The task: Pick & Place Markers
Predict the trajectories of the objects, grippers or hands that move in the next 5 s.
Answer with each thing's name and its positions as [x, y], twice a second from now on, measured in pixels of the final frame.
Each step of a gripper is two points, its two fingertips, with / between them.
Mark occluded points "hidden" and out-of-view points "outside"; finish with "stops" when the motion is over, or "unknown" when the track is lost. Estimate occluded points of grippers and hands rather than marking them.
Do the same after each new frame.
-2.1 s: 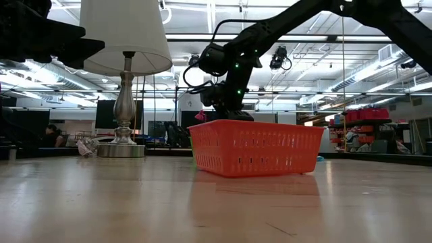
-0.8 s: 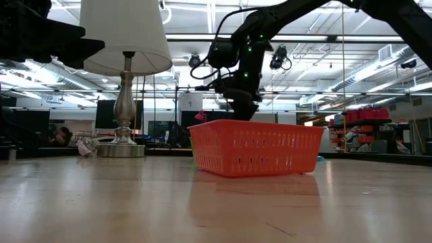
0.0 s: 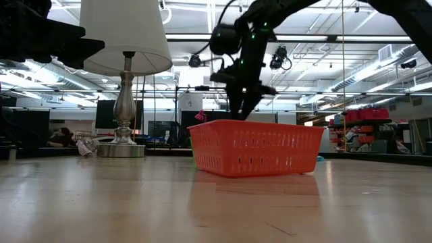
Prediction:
right gripper: [234, 121]/[241, 122] [237, 104]/[250, 106] [246, 98]/[263, 101] [317, 127]/[337, 128] [359, 128]/[387, 130] outside outside outside outside outside outside

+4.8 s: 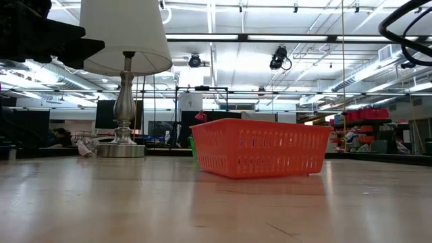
teal marker: hidden hidden [425, 120] [410, 116] [383, 117] [328, 118] [272, 111] [240, 111] hidden hidden hidden
right gripper: outside outside outside outside [398, 119]/[404, 121] [338, 121]/[341, 122] [279, 114]/[282, 115] [237, 123]/[240, 124] [223, 138]/[227, 139] [221, 142]/[227, 144] [220, 142]/[227, 144]

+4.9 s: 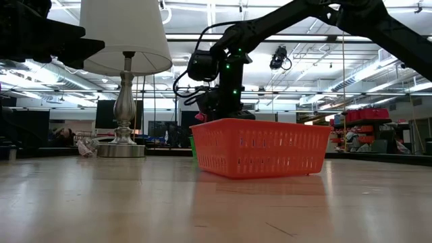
right gripper: [219, 145]/[226, 147] [222, 130]/[230, 131] [225, 114]/[234, 115] [244, 105]/[255, 106] [286, 106]/[300, 108] [383, 101]/[404, 106] outside outside outside outside outside

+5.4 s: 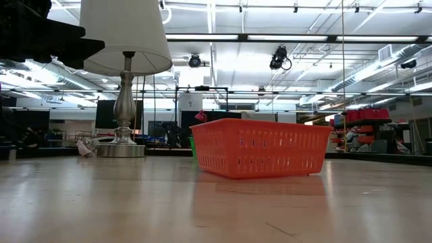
blue marker: hidden hidden hidden hidden hidden hidden [398, 110] [313, 98] [263, 104] [240, 111] hidden
right gripper: outside outside outside outside outside outside [403, 111]/[412, 114] [315, 99]/[320, 102] [263, 106]/[266, 108] [236, 120]/[239, 121] [229, 130]/[233, 132]

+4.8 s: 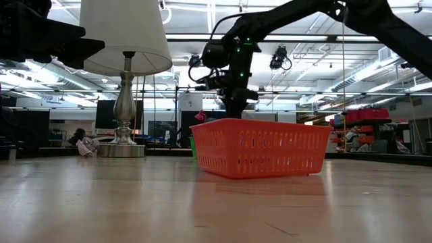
right gripper: [230, 129]/[234, 130] [228, 132]/[232, 134] [225, 140]/[228, 141] [223, 139]/[229, 141] [225, 132]/[234, 134] [229, 112]/[239, 114] [233, 93]/[244, 95] [305, 91]/[317, 94] [377, 89]/[390, 93] outside outside

